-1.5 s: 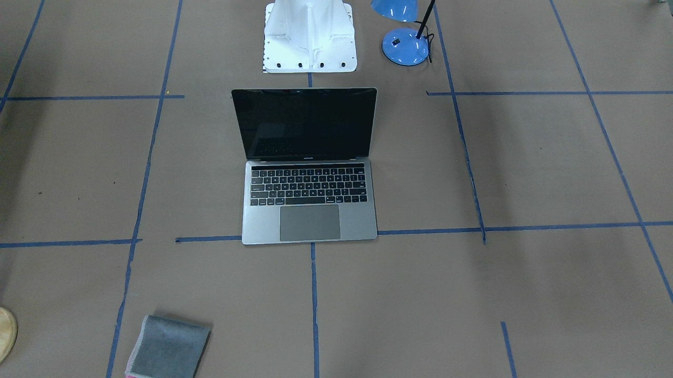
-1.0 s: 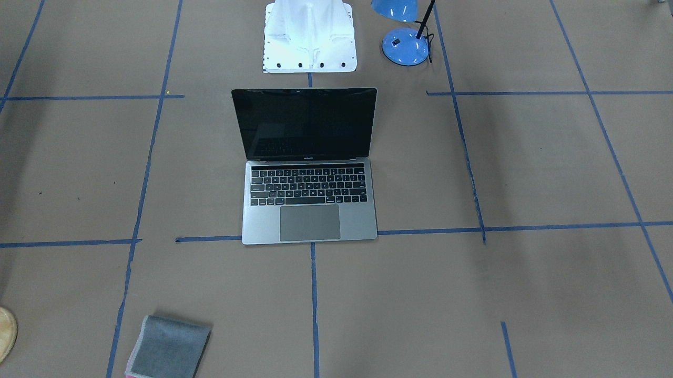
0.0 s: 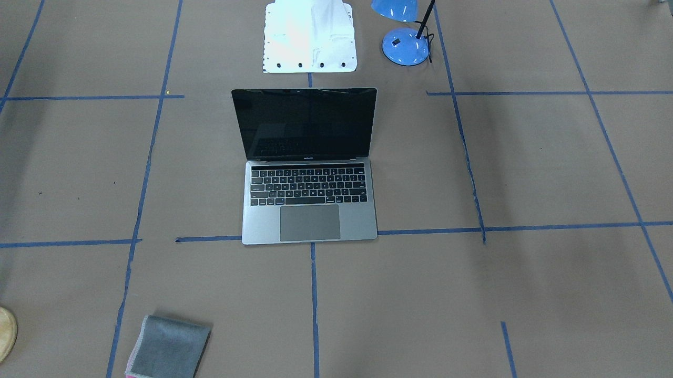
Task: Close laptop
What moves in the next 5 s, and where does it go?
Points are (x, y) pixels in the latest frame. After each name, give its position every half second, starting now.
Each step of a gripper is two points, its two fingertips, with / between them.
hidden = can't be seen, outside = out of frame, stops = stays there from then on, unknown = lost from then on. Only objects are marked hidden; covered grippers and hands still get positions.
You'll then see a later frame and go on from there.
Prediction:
robot's left gripper: outside outside outside (664, 119)/(625, 116) (561, 94)/(530, 90) (437, 76)/(428, 75) (382, 54)/(381, 54) (354, 46)/(354, 46) (344, 55)/(344, 55) (344, 71)/(344, 71) (341, 76)/(341, 76)
robot's right gripper: outside outside outside outside outside outside (53, 71)/(35, 75) (135, 55)/(135, 55) (212, 55)/(212, 55) (254, 73)/(254, 73) (269, 82)/(269, 82)

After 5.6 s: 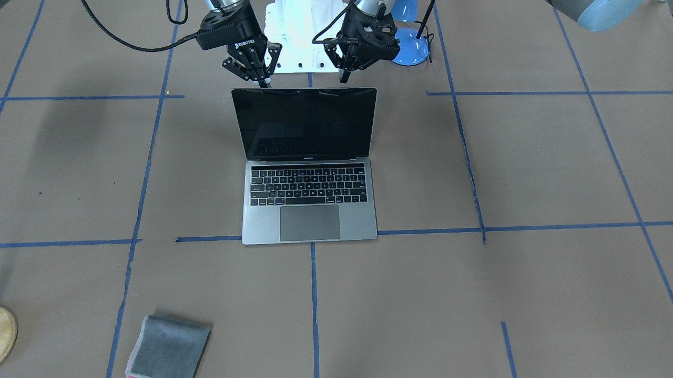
silver laptop: (307, 166) (307, 175) (307, 183) (308, 194) (308, 201) stops
robot's left gripper: (340, 83)/(340, 83) (345, 97)/(345, 97) (348, 126)/(348, 126) (353, 157)/(353, 157) (348, 174)/(348, 174) (350, 184)/(349, 184) (349, 201)/(348, 201) (352, 220)/(352, 220) (355, 225)/(355, 225) (360, 225)/(351, 227) (421, 204)/(385, 211)
robot's right gripper: (272, 98)/(272, 98) (271, 113)/(271, 113) (261, 124)/(261, 124) (262, 142)/(262, 142) (267, 173)/(267, 173) (269, 200)/(269, 200) (268, 212)/(268, 212) (259, 216)/(259, 216) (246, 221)/(226, 220) (220, 217)/(179, 215) (171, 194)/(128, 195)

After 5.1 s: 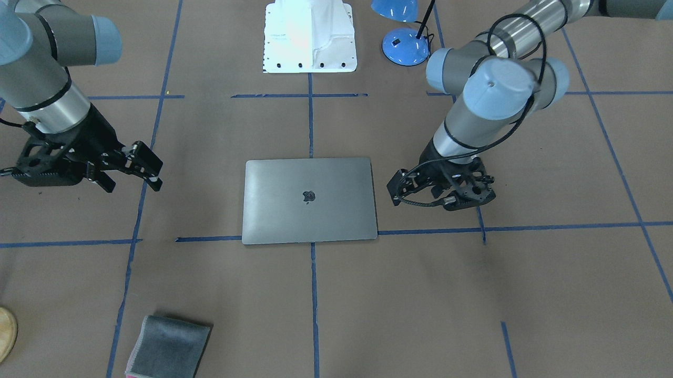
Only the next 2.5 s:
robot's left gripper: (439, 194)/(402, 200) (543, 158)/(500, 160) (661, 142)/(617, 142) outside outside outside
robot's right gripper: (154, 184)/(110, 186) (48, 140)/outside outside outside stops

